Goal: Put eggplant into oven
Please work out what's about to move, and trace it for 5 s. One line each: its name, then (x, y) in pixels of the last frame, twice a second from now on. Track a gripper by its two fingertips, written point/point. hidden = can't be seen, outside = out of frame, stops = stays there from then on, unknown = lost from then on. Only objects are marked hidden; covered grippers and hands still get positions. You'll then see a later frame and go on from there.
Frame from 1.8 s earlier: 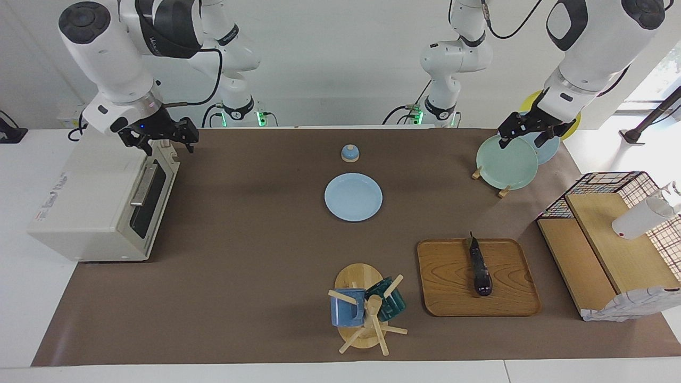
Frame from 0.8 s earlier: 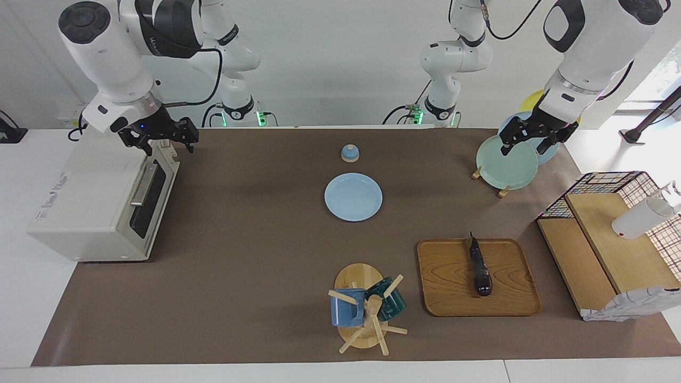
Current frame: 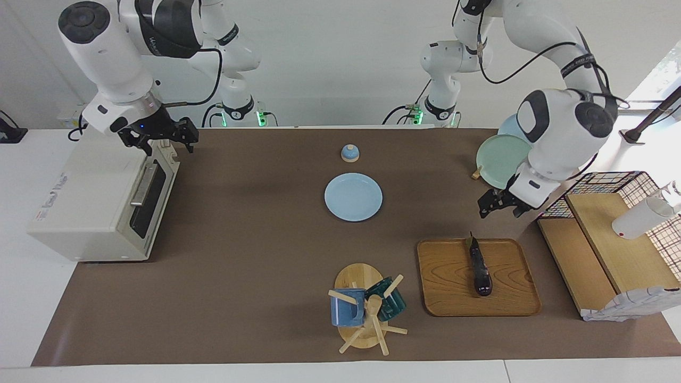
dark purple eggplant: (480, 268) (480, 268) (480, 268) (480, 266) (460, 241) (407, 183) (357, 188) (352, 192) stops
oven door with glass window: (151, 200) (151, 200) (151, 200) (151, 200) (157, 202) (172, 207) (179, 211) (182, 214) stops
robot's left gripper: (472, 241)/(502, 241) (463, 261)/(493, 263) (466, 262)/(492, 266) (473, 264)/(484, 266) (472, 232)/(483, 232) (404, 179)/(415, 178) (350, 186)/(359, 185) (344, 194)/(353, 193) (348, 194)/(366, 193) (410, 194)/(439, 192) (477, 181)/(507, 181)
robot's right gripper: (150, 151)/(188, 149) (156, 161)/(174, 160) (145, 178)/(145, 178) (141, 180)/(141, 180) (150, 182)/(150, 182) (196, 204)/(196, 204) (209, 215)/(210, 215) (214, 218)/(214, 218) (235, 214)/(235, 214) (275, 204)/(283, 202) (367, 190)/(384, 188)

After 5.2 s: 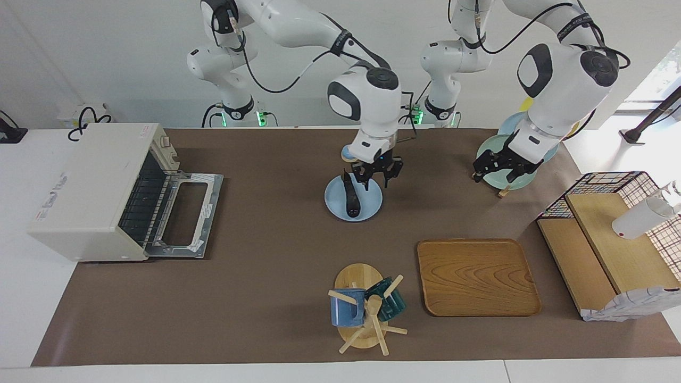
dark purple eggplant: (351, 196) (351, 196) (351, 196) (334, 198) (248, 210) (177, 202) (147, 203) (139, 206) stops
light blue plate: (353, 197) (353, 197) (353, 197) (337, 199) (256, 207) (186, 198) (156, 196) (148, 198) stops
robot's left gripper: (484, 173)/(516, 173) (485, 158)/(518, 158) (493, 149)/(528, 149) (494, 155)/(529, 155) (495, 155)/(530, 156) (495, 155)/(530, 156) (496, 155)/(531, 156) (496, 155)/(531, 156) (496, 155)/(531, 156) (499, 150)/(535, 150) (499, 150)/(535, 150)
robot's right gripper: (378, 198)/(397, 195) (375, 199)/(387, 197) (372, 197)/(381, 196) (360, 192)/(361, 192) (270, 200)/(271, 200) (216, 193)/(216, 193) (185, 190)/(186, 190) (169, 192)/(171, 192) (173, 188)/(188, 186) (223, 207)/(223, 207) (224, 211)/(225, 211)

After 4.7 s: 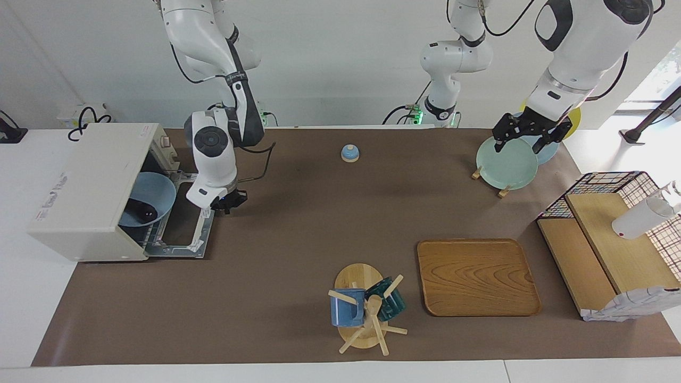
light blue plate: (146, 199) (146, 199) (146, 199) (141, 198) (134, 198) (128, 197) stops
oven door with glass window: (184, 215) (184, 215) (184, 215) (179, 213) (169, 208) (158, 203) (151, 200) stops
robot's right gripper: (225, 212)/(225, 212) (224, 211)/(224, 211) (217, 211)/(217, 211) (211, 210)/(212, 210) (175, 193)/(175, 193) (146, 185)/(146, 185) (155, 167)/(156, 167) (146, 160)/(176, 155) (152, 158)/(190, 150) (146, 153)/(185, 149) (144, 151)/(183, 148)

